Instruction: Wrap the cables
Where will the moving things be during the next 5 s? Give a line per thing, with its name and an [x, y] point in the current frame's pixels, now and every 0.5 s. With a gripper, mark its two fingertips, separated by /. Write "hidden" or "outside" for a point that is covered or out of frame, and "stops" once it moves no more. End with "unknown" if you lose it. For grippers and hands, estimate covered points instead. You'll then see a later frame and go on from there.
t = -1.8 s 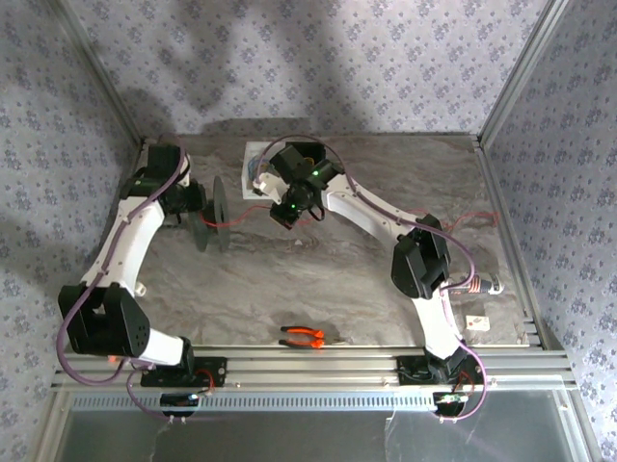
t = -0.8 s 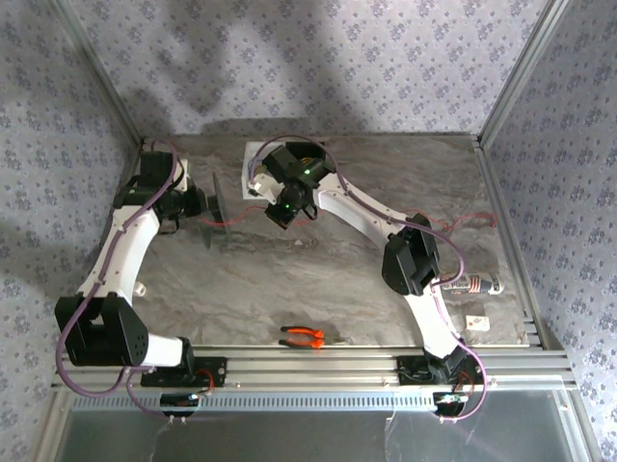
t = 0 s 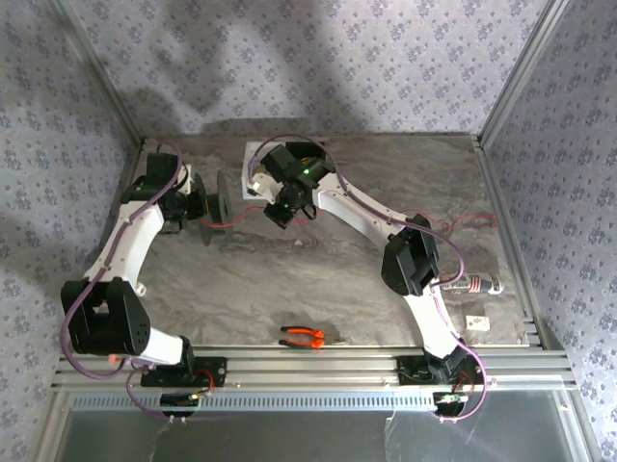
gray cable spool: [212, 208] [216, 203] [219, 202] [221, 202] [221, 202] [220, 204] [219, 207] [216, 212] [214, 217] stops
red cable: [351, 214] [349, 215] [348, 213] [349, 213] [351, 213] [349, 212] [347, 215] [342, 219] [336, 224] [336, 226] [345, 224]
robot's left gripper: [197, 210]/[202, 208] [198, 208]/[200, 208] [195, 211]/[202, 210] [194, 207]/[204, 206] [191, 202]/[204, 200] [194, 194]/[198, 194] [193, 188]/[193, 188] [179, 175]/[179, 175] [172, 174]/[177, 172] [172, 192]/[189, 188] [186, 202]/[199, 200]
robot's right gripper: [273, 217]/[274, 216] [272, 219]/[272, 218] [270, 216]/[270, 215] [270, 209]/[271, 209] [277, 205]/[277, 204] [275, 206]/[275, 205] [275, 213]/[276, 212] [269, 225]/[269, 225] [264, 233]/[264, 233] [276, 244]/[276, 244] [284, 241]/[284, 241]

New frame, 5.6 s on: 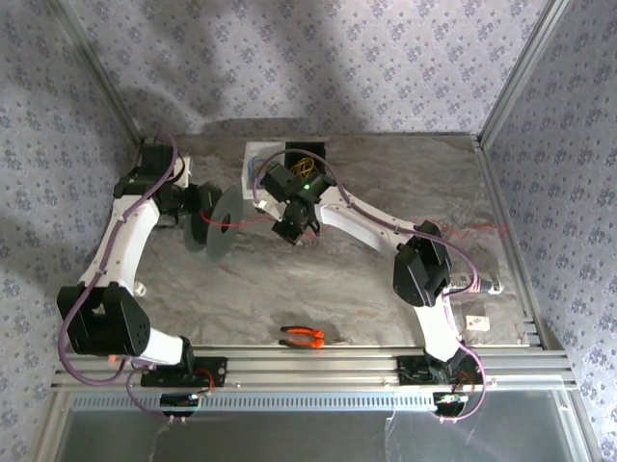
gray cable spool: [213, 220] [214, 219] [215, 218] [217, 214] [216, 207] [216, 196] [219, 182] [223, 167] [221, 169] [205, 172] [201, 167]
robot's left gripper: [191, 205]/[205, 202] [194, 209]/[209, 206] [199, 208]/[206, 206] [196, 211]/[200, 210] [194, 209]/[203, 207] [196, 208]/[206, 205] [199, 191]/[208, 190] [205, 181]/[206, 181] [204, 183]/[204, 183] [185, 191]/[185, 191] [171, 183]/[172, 183]
robot's right gripper: [289, 230]/[289, 230] [286, 231]/[286, 230] [287, 229]/[287, 228] [289, 228]/[289, 228] [293, 227]/[293, 227] [287, 219]/[288, 219] [285, 207]/[286, 207] [282, 205]/[282, 204] [281, 209]/[281, 209] [267, 242]/[279, 222] [293, 252]/[305, 226]

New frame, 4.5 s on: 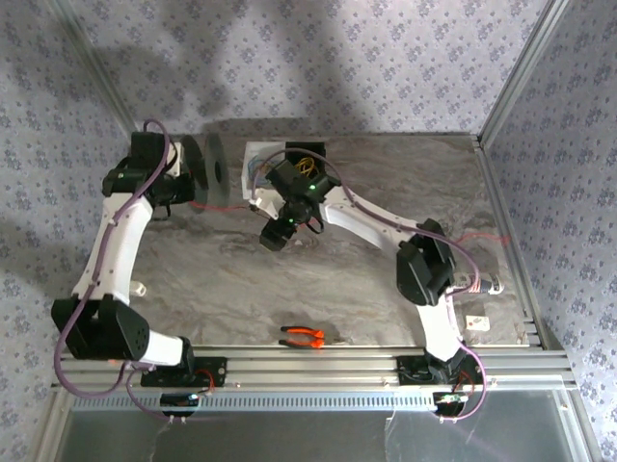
gray cable spool: [205, 172] [201, 167] [197, 161] [199, 163] [201, 164] [201, 162] [195, 152] [205, 158] [229, 178] [246, 213] [252, 209]
red cable: [350, 218] [347, 216] [345, 215] [345, 213] [344, 221] [328, 203] [312, 201] [311, 183] [319, 145] [313, 147] [291, 173]
robot's left gripper: [185, 190]/[186, 190] [171, 184]/[172, 183] [174, 182]/[174, 182] [178, 186]/[178, 186] [179, 185]/[180, 185] [180, 181]/[181, 181] [180, 179]/[180, 179] [177, 172]/[177, 171] [196, 199]/[197, 199] [216, 216]/[217, 217] [229, 212]/[229, 212]
robot's right gripper: [267, 242]/[279, 222] [292, 252]/[304, 226] [319, 241]/[333, 219] [335, 242]/[351, 215] [350, 233]/[364, 218] [341, 207]/[341, 207] [316, 207]/[316, 207] [320, 192]/[320, 191] [340, 149]/[341, 148] [320, 156]/[320, 155] [275, 157]/[275, 156]

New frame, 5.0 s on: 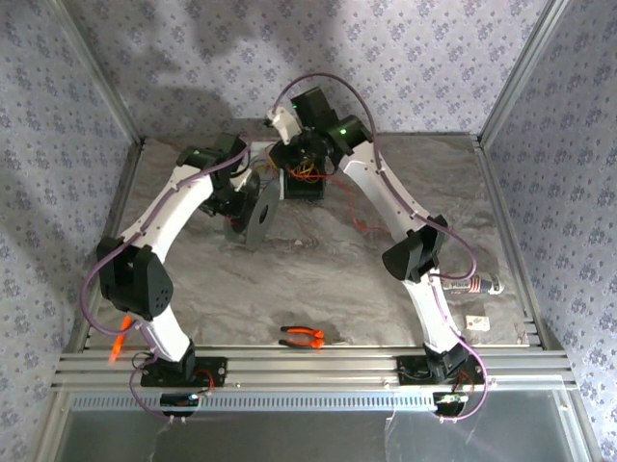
gray cable spool: [252, 209] [256, 205] [239, 193] [213, 169] [193, 146] [192, 143] [225, 163] [250, 210] [264, 211] [266, 206] [252, 192]
red cable: [291, 173] [288, 201] [296, 232] [293, 235] [275, 205] [263, 183] [278, 174] [287, 176] [282, 174] [273, 201] [261, 226]
robot's left gripper: [228, 212]/[229, 212] [230, 209]/[230, 209] [221, 208]/[221, 208] [193, 183]/[193, 183] [180, 174]/[181, 174] [166, 167]/[167, 166] [195, 176]/[195, 176] [218, 222]/[219, 223] [237, 214]/[238, 214] [241, 210]/[242, 210] [234, 205]/[235, 205]
robot's right gripper: [274, 157]/[274, 157] [244, 189]/[244, 188] [232, 233]/[233, 232] [240, 232]/[240, 232] [266, 213]/[270, 209] [301, 224]/[301, 224] [320, 202]/[320, 202] [328, 170]/[329, 170] [293, 158]/[294, 158] [262, 190]/[262, 190] [249, 233]/[249, 233]

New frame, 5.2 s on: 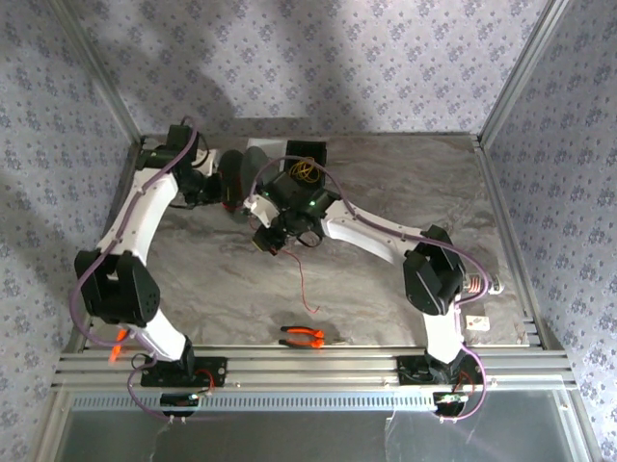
gray cable spool: [243, 184] [240, 175] [236, 171] [233, 165] [243, 166] [272, 197] [286, 209] [287, 209] [287, 211] [284, 213] [278, 216]
red cable: [256, 234] [252, 206] [241, 193] [238, 188] [242, 188] [267, 199] [281, 201] [280, 202] [278, 206] [277, 209] [273, 212]
robot's left gripper: [223, 198]/[224, 198] [214, 191]/[214, 191] [211, 190]/[212, 189] [206, 185]/[206, 184] [216, 183]/[216, 183] [239, 215]/[240, 215] [249, 226]/[250, 226] [252, 222]/[253, 222] [254, 226]/[254, 226] stops
robot's right gripper: [257, 244]/[257, 244] [278, 230]/[278, 229] [294, 226]/[301, 222] [308, 246]/[318, 241] [323, 242]/[323, 242] [336, 202]/[336, 202] [334, 169]/[334, 168] [300, 176]/[301, 176] [294, 183]/[294, 183] [289, 182]/[290, 181] [285, 181]/[286, 181]

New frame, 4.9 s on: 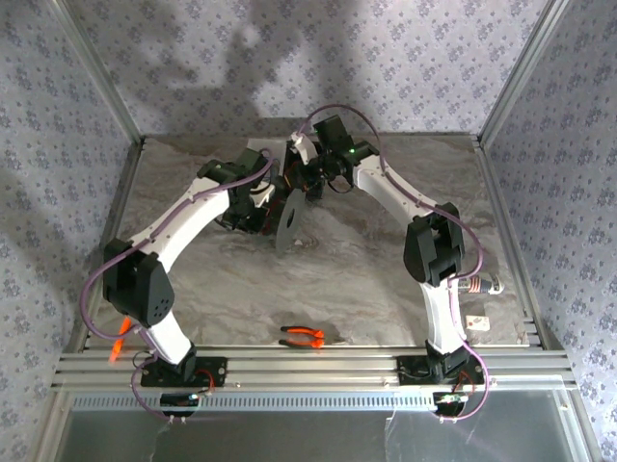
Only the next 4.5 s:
gray cable spool: [281, 215] [269, 223] [262, 241] [264, 243] [261, 237] [259, 232] stops
red cable: [276, 210] [263, 220] [255, 237] [256, 238] [255, 232] stops
robot's left gripper: [254, 229]/[255, 229] [255, 218]/[260, 220] [257, 212]/[261, 214] [257, 214]/[258, 215] [253, 209]/[254, 209] [249, 205]/[250, 206] [249, 205]/[250, 205] [248, 204]/[249, 204] [249, 208]/[256, 208] [250, 211]/[259, 212]
robot's right gripper: [286, 181]/[287, 181] [277, 189]/[278, 188] [275, 204]/[275, 204] [275, 194]/[276, 193] [277, 187]/[278, 186] [274, 218]/[274, 218] [264, 230]/[264, 229] [268, 225]/[268, 224] [273, 225]/[274, 224] [273, 225]/[274, 225]

